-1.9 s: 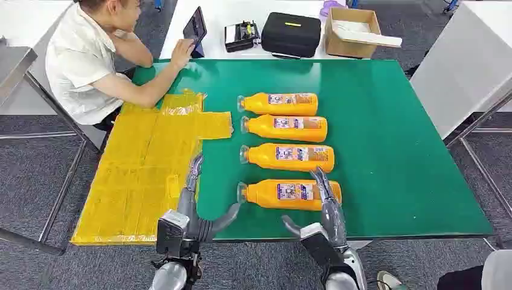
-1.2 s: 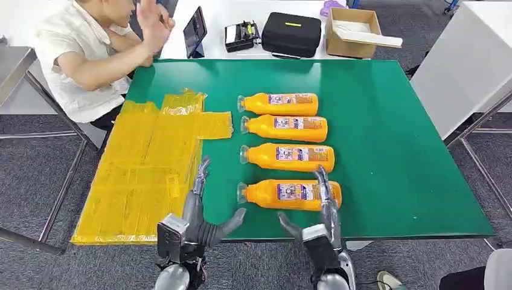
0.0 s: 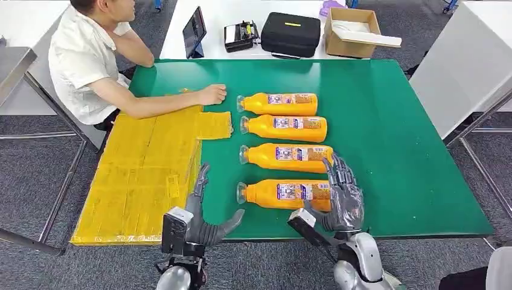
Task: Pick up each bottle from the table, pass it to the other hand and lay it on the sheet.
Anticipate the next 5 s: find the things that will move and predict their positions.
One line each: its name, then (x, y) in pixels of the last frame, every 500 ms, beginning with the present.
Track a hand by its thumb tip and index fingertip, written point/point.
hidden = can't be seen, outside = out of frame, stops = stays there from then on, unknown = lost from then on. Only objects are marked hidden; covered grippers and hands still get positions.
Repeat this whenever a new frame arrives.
orange bottle: (291, 195) (291, 186) (291, 188) (291, 188) (291, 188) (292, 186) (292, 186) (279, 191) (274, 183) (269, 175) (256, 174)
left robot hand: (243, 211)/(208, 163) (249, 211)/(219, 166) (252, 213)/(224, 167) (253, 213)/(226, 166) (255, 212)/(228, 166) (259, 213)/(232, 166) (260, 212)/(233, 165) (254, 207)/(224, 159) (233, 206)/(202, 156) (212, 205)/(181, 154) (207, 204)/(177, 151)
right robot hand: (304, 201)/(324, 159) (308, 200)/(320, 158) (309, 207)/(312, 165) (308, 203)/(311, 164) (308, 199)/(309, 164) (312, 196)/(314, 168) (313, 196)/(316, 170) (306, 207)/(302, 176) (297, 207)/(298, 172) (288, 207)/(294, 168) (276, 209)/(283, 167)
person's left hand: outside outside outside outside outside outside outside (110, 19)/(101, 20) (111, 14)/(100, 12) (112, 9)/(99, 4) (113, 6)/(100, 1)

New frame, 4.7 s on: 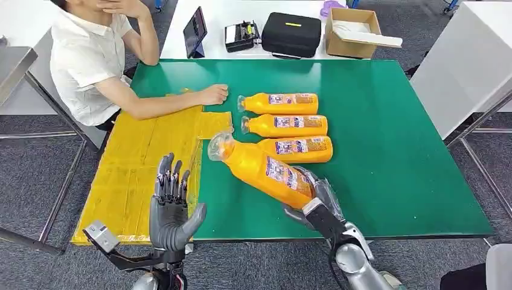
orange bottle: (266, 172) (249, 175) (231, 179) (213, 182) (219, 184) (226, 186) (225, 187) (215, 186) (203, 183) (192, 187) (185, 195)
left robot hand: (203, 204)/(172, 153) (209, 204)/(180, 150) (214, 203)/(189, 147) (220, 203)/(197, 143) (227, 204)/(202, 151) (235, 205)/(207, 159) (236, 203)/(207, 164) (229, 198)/(202, 164) (221, 196)/(199, 161) (213, 203)/(206, 167) (204, 208)/(210, 178)
right robot hand: (284, 207)/(293, 167) (270, 210)/(277, 167) (256, 212)/(260, 167) (242, 215)/(244, 167) (242, 218)/(245, 172) (241, 221)/(246, 177) (247, 217)/(258, 172) (262, 202)/(284, 153) (274, 188)/(304, 142) (277, 182)/(311, 139) (275, 181)/(309, 138)

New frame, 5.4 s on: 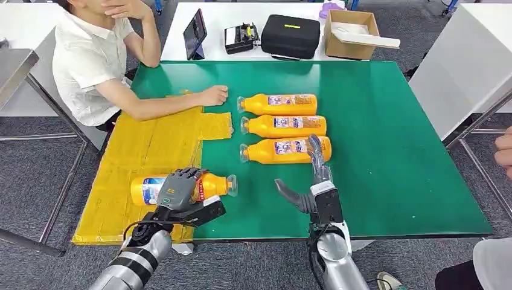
orange bottle: (182, 189) (179, 188) (180, 186) (181, 184) (180, 182) (180, 182) (180, 182) (180, 182) (173, 139) (170, 106) (173, 95)
orange bottle: (289, 151) (289, 151) (289, 151) (289, 151) (289, 151) (289, 151) (301, 173) (304, 172) stops
left robot hand: (200, 202)/(206, 170) (198, 201)/(204, 168) (201, 199)/(206, 166) (203, 197)/(207, 164) (209, 192)/(205, 149) (216, 195)/(206, 150) (232, 177)/(196, 139) (233, 178)/(194, 140) (236, 186)/(200, 142) (238, 192)/(205, 143) (241, 193)/(208, 143)
right robot hand: (276, 179)/(309, 137) (274, 181)/(308, 137) (277, 182)/(310, 139) (279, 183)/(311, 142) (278, 183)/(310, 142) (279, 183)/(311, 143) (294, 175)/(317, 134) (302, 183)/(315, 147) (310, 184)/(327, 150) (315, 184)/(333, 151) (312, 182)/(328, 149)
person's right hand: (224, 88)/(228, 93) (223, 88)/(227, 93) (224, 89)/(228, 94) (226, 90)/(230, 95) (225, 87)/(229, 92) (254, 143)/(250, 156) (266, 167)/(258, 181) (246, 153)/(248, 168) (219, 124)/(216, 139) (203, 97)/(200, 108) (208, 76)/(210, 83)
person's left hand: (117, 8)/(102, 4) (117, 8)/(102, 4) (119, 9)/(104, 5) (122, 10)/(106, 6) (118, 8)/(102, 5) (138, 6)/(124, 8) (146, 14)/(131, 19) (139, 10)/(124, 15) (113, 8)/(96, 8) (101, 6)/(83, 5) (107, 3)/(92, 7)

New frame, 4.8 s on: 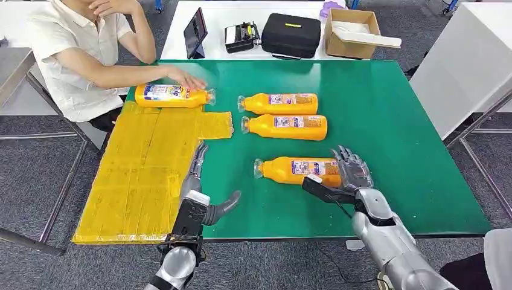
orange bottle: (305, 171) (302, 168) (302, 163) (290, 160) (273, 158) (256, 156) (235, 160) (221, 169) (214, 170) (200, 173) (185, 176)
left robot hand: (239, 192)/(206, 143) (245, 193)/(213, 143) (247, 194)/(215, 143) (250, 196)/(220, 147) (252, 198)/(227, 152) (253, 199)/(230, 156) (248, 190)/(221, 152) (240, 178)/(219, 140) (234, 175)/(220, 141) (218, 184)/(208, 148) (201, 192)/(197, 156)
right robot hand: (314, 183)/(332, 150) (308, 181)/(322, 148) (310, 177)/(321, 151) (300, 178)/(310, 151) (286, 181)/(293, 150) (270, 183)/(276, 148) (251, 188)/(253, 150) (242, 199)/(240, 159) (243, 199)/(243, 158) (255, 190)/(264, 149) (268, 182)/(285, 140)
person's right hand: (203, 82)/(205, 88) (216, 66)/(218, 75) (217, 65)/(219, 74) stops
person's left hand: (106, 3)/(90, 6) (110, 3)/(95, 8) (116, 4)/(101, 10) stops

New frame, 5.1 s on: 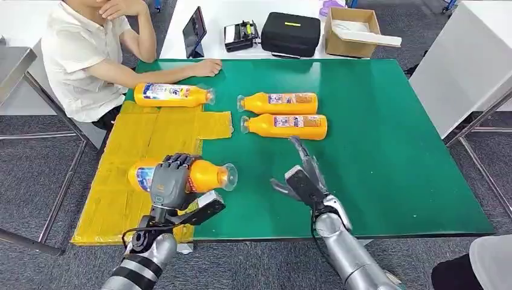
orange bottle: (182, 176) (168, 184) (165, 183) (168, 176) (174, 173) (180, 177) (181, 178) (181, 178) (181, 178) (181, 178) (177, 169)
orange bottle: (286, 127) (286, 127) (286, 127) (286, 127) (286, 127) (286, 127) (286, 127) (286, 127) (301, 155) (306, 162) (307, 161)
left robot hand: (198, 194)/(194, 157) (188, 198)/(187, 164) (188, 194)/(190, 161) (191, 187)/(195, 157) (196, 186)/(200, 160) (207, 192)/(210, 160) (218, 192)/(225, 150) (245, 192)/(226, 136) (256, 199)/(232, 139) (265, 202)/(240, 140) (266, 202)/(241, 141)
right robot hand: (270, 180)/(290, 138) (278, 177)/(302, 137) (280, 177)/(304, 136) (278, 177)/(301, 137) (278, 179)/(300, 138) (279, 181)/(302, 140) (285, 180)/(310, 140) (307, 171)/(318, 132) (308, 171)/(320, 128) (302, 175)/(311, 136) (307, 175)/(312, 140)
person's right hand: (218, 62)/(220, 71) (219, 62)/(221, 71) (220, 64)/(221, 73) (220, 65)/(222, 74) (220, 65)/(222, 74) (220, 64)/(222, 73) (224, 54)/(226, 62) (254, 110)/(250, 123) (270, 151)/(264, 161) (273, 154)/(264, 166) (248, 151)/(242, 167)
person's left hand: (115, 4)/(100, 10) (115, 4)/(100, 10) (118, 4)/(102, 7) (120, 4)/(104, 4) (120, 4)/(104, 4) (118, 4)/(103, 7) (119, 3)/(103, 6) (132, 4)/(117, 10) (153, 17)/(138, 26) (155, 14)/(141, 23) (145, 11)/(130, 18)

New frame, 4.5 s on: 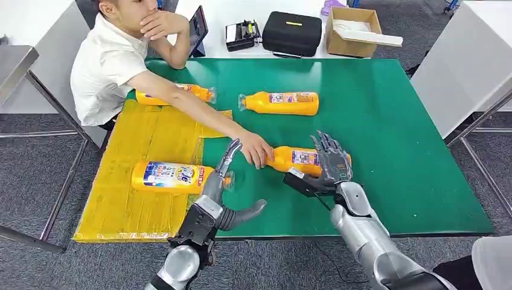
orange bottle: (181, 178) (177, 169) (172, 160) (167, 143) (166, 119) stops
orange bottle: (306, 162) (307, 161) (308, 160) (308, 158) (303, 156) (290, 146) (265, 147) (240, 157) (236, 161) stops
left robot hand: (265, 202)/(240, 140) (266, 202)/(241, 141) (267, 202)/(243, 142) (268, 203)/(244, 143) (264, 194)/(235, 141) (251, 185)/(219, 145) (249, 177)/(216, 142) (253, 168)/(218, 133) (249, 163)/(222, 132) (244, 155)/(228, 127) (244, 152)/(230, 124)
right robot hand: (302, 175)/(311, 136) (307, 175)/(312, 140) (312, 175)/(313, 144) (314, 174)/(313, 146) (305, 172)/(308, 143) (290, 166)/(300, 136) (269, 171)/(277, 137) (249, 183)/(251, 145) (242, 188)/(247, 150) (238, 186)/(245, 149) (233, 186)/(240, 133)
person's right hand: (273, 154)/(264, 166) (248, 151)/(242, 167) (223, 148)/(219, 168) (201, 134)/(200, 155) (216, 81)/(217, 93) (229, 67)/(231, 75) stops
person's left hand: (155, 14)/(141, 23) (145, 11)/(130, 18) (135, 8)/(120, 13) (122, 6)/(105, 7) (111, 4)/(95, 2) (116, 4)/(100, 5) (119, 4)/(103, 7) stops

